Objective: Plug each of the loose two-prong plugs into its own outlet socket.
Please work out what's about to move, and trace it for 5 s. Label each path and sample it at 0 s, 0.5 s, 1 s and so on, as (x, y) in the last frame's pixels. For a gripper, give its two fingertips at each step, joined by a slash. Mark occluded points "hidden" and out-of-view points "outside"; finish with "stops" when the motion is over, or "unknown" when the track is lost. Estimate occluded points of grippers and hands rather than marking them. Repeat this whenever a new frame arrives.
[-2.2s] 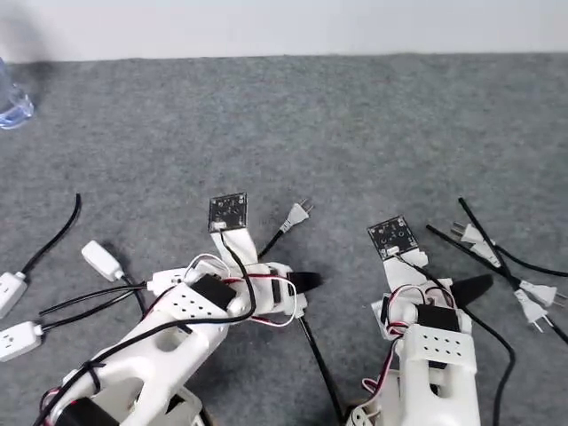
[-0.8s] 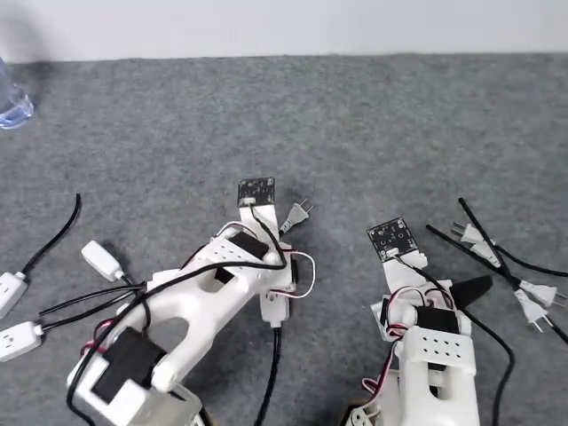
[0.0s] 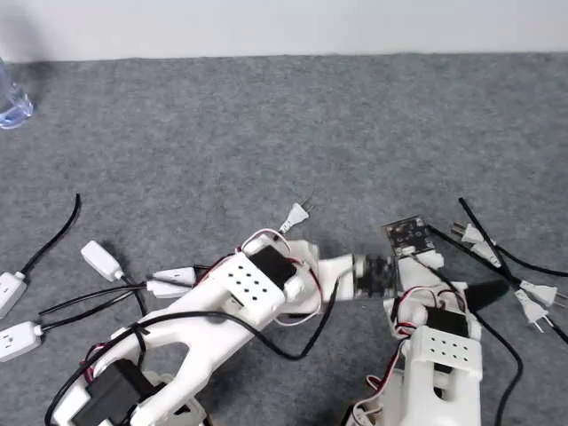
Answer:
white outlet socket with black cord: hidden (297, 301) (311, 295) (326, 288) hidden hidden (289, 312) (298, 311) (297, 301) (302, 300) (309, 297)
left gripper: (284, 283)/(281, 311) (288, 285)/(283, 313) (301, 279)/(297, 308) (308, 273)/(315, 302) (277, 293)/(283, 324) (268, 299)/(279, 331) (287, 294)/(303, 323) (296, 295)/(305, 327) (299, 286)/(301, 320) (305, 286)/(302, 323) (311, 283)/(310, 323)
right gripper: (429, 299)/(509, 285) (435, 300)/(517, 288) (446, 300)/(531, 303) (475, 315)/(566, 332) (472, 314)/(566, 329) (464, 312)/(559, 323) (460, 307)/(548, 316) (470, 300)/(548, 315) stops

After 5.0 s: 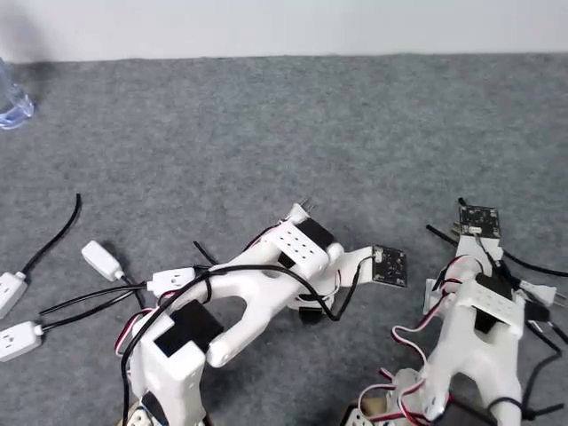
white outlet socket with black cord: (309, 297) (312, 288) (316, 276) (317, 268) (315, 270) (314, 274) (315, 276) (316, 275) (314, 276) (311, 278) (307, 290)
left gripper: (311, 283)/(310, 323) (307, 274)/(308, 307) (297, 260)/(305, 286) (294, 254)/(300, 281) (306, 258)/(308, 287) (312, 262)/(309, 297) (312, 263)/(308, 299) (312, 261)/(307, 296) (311, 261)/(307, 295) (309, 264)/(306, 296) (298, 274)/(301, 306)

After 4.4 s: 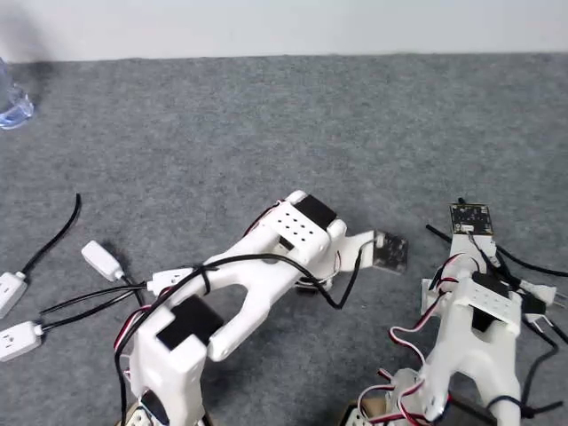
white outlet socket with black cord: (312, 276) (308, 288) (303, 299) (300, 304) (300, 304) (301, 300) (303, 297) stops
white outlet socket with black cord: (173, 282) (173, 284) (173, 285) (173, 286) (173, 286) (173, 288) (172, 292) (171, 294) (171, 294) hidden (171, 294)
left gripper: (311, 262)/(307, 294) (300, 272)/(302, 304) (290, 282)/(297, 315) (288, 288)/(294, 327) (296, 290)/(292, 327) (297, 285)/(294, 319) (298, 282)/(302, 319) (292, 281)/(303, 316) (242, 285)/(260, 305) (180, 290)/(199, 297) (177, 286)/(195, 290)
right gripper: (467, 298)/(545, 309) (465, 297)/(543, 306) (463, 297)/(542, 303) (462, 296)/(541, 303) (462, 296)/(541, 301) (461, 296)/(541, 301) (461, 296)/(541, 301) (460, 296)/(539, 299) (443, 290)/(517, 280) (408, 271)/(463, 242) (378, 244)/(402, 210)

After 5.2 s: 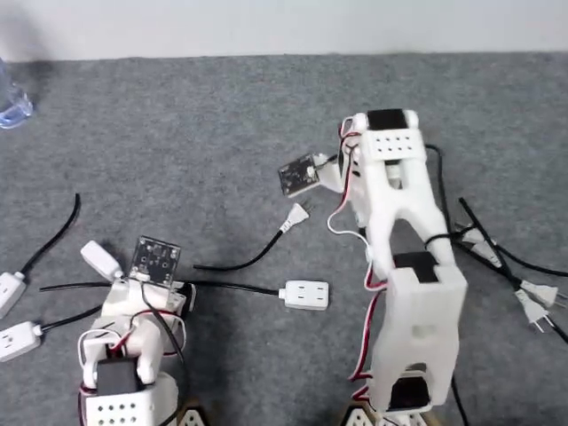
white two-prong plug with black cord: (295, 217) (296, 222) (298, 228) (305, 234) (334, 240) (364, 246) (378, 257) (373, 275) (371, 278) (364, 282) (357, 286)
right gripper: (366, 233)/(377, 197) (346, 236)/(349, 206) (326, 239)/(320, 214) (314, 242)/(304, 223) (337, 243)/(338, 232) (359, 245)/(373, 241) (368, 254)/(389, 252) (362, 276)/(382, 267) (363, 284)/(381, 270) (356, 291)/(375, 275) (346, 301)/(367, 281)

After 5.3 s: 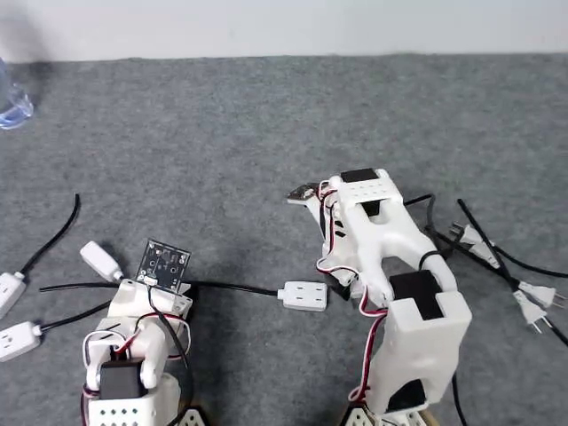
white two-prong plug with black cord: (357, 286) (356, 285) (356, 284) (354, 268) (358, 243) (385, 279) (384, 270) (398, 268) (403, 281) stops
left gripper: (177, 286)/(194, 289) (177, 286)/(194, 289) (177, 286)/(194, 289) (177, 286)/(194, 289) (175, 271)/(194, 271) (182, 274)/(201, 277) (187, 275)/(207, 279) stops
right gripper: (347, 299)/(367, 280) (347, 291)/(367, 276) (346, 282)/(367, 272) (345, 258)/(364, 252) (344, 242)/(365, 232) (375, 284)/(384, 266) (374, 265)/(393, 257) (395, 254)/(414, 266) (404, 262)/(453, 290) (412, 257)/(464, 245) (412, 285)/(427, 247)

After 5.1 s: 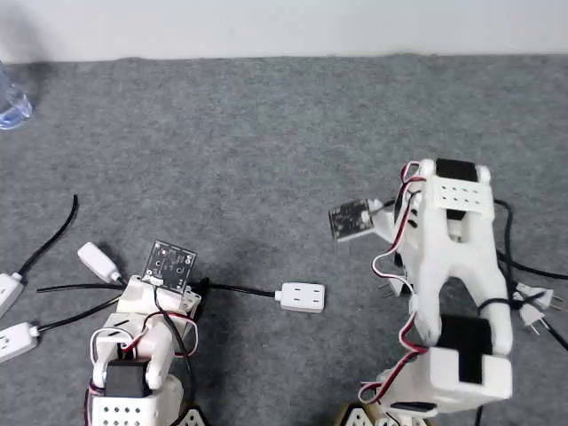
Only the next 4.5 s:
white two-prong plug with black cord: (402, 283) (402, 289) (402, 286) hidden hidden hidden hidden hidden (373, 262) (369, 257)
right gripper: (412, 292)/(417, 250) (409, 302)/(403, 272) (409, 300)/(405, 276) (395, 263)/(393, 243) (385, 275)/(388, 255) (378, 283)/(379, 263) (372, 291)/(371, 270) (371, 292)/(369, 271) (378, 283)/(379, 261) (379, 270)/(379, 249)

